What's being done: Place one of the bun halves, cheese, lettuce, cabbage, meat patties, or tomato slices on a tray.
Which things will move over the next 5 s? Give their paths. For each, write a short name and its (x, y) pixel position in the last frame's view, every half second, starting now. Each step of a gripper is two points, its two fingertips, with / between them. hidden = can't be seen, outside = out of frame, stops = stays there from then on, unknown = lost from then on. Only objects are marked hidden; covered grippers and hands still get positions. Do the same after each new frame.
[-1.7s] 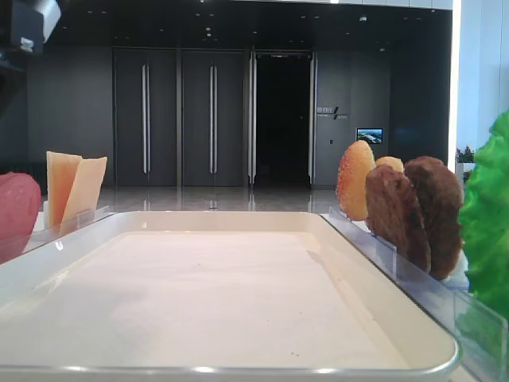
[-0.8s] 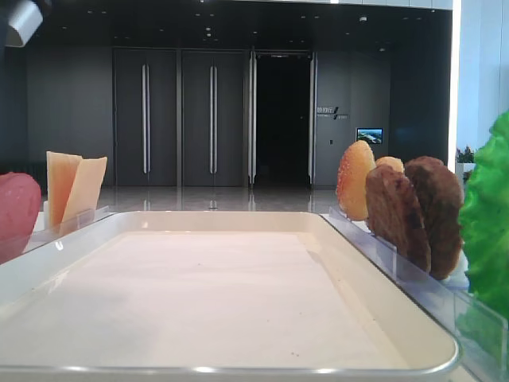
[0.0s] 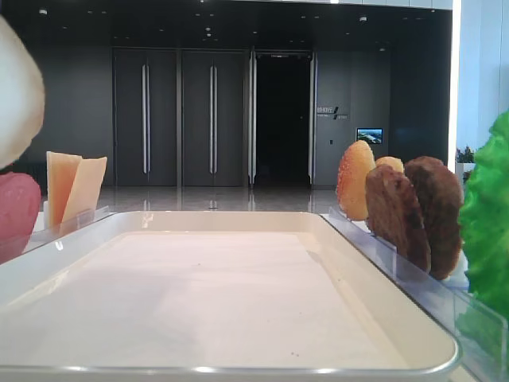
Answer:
golden bun half with white cut face: (4, 92) (8, 70) (100, 67) (193, 64) (208, 95) (233, 171) (232, 219) (227, 228) (227, 228) (231, 241) (234, 255)
black robot gripper: outside outside outside (198, 19)/(173, 47) (188, 52)/(167, 83) (210, 128)/(190, 160) (212, 180)/(190, 209) (208, 191)/(185, 219) (209, 191)/(186, 218) (212, 204)/(188, 230) (214, 218)/(190, 244)

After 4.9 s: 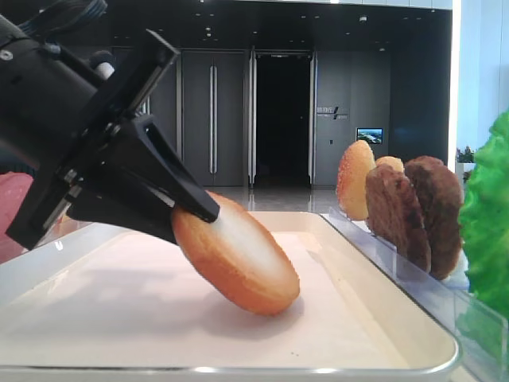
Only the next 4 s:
golden bun half with white cut face: (235, 254) (227, 267) (211, 299) stops
black robot gripper: (215, 216)/(191, 243) (206, 208)/(175, 242) (188, 165)/(133, 224) outside outside outside outside outside outside

